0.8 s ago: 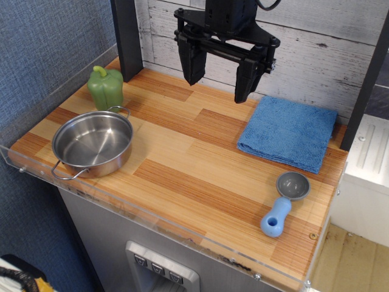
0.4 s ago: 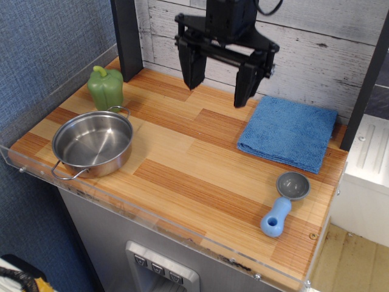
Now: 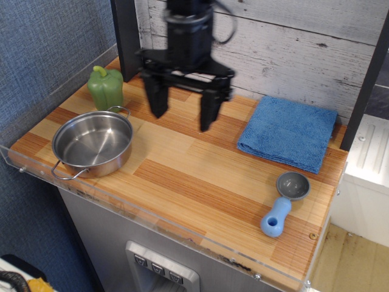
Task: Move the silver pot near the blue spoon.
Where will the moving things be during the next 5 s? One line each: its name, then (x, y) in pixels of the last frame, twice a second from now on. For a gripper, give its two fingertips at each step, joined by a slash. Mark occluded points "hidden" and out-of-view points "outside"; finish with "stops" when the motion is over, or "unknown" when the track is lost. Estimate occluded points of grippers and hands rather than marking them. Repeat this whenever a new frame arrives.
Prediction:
silver pot: (93, 144) (93, 144) (93, 144) (93, 144) (86, 144) (80, 126) (134, 113) (174, 153) (204, 176) (212, 172) (219, 176)
black robot gripper: (158, 117)/(204, 131) (122, 124)/(164, 140) (101, 137)/(138, 151) (105, 156)/(134, 167) (109, 159)/(121, 165) (106, 138)/(117, 144) (160, 125)/(170, 131) (204, 170)/(215, 176) (234, 197)/(246, 203) (238, 198)/(251, 205) (235, 189)/(269, 210)

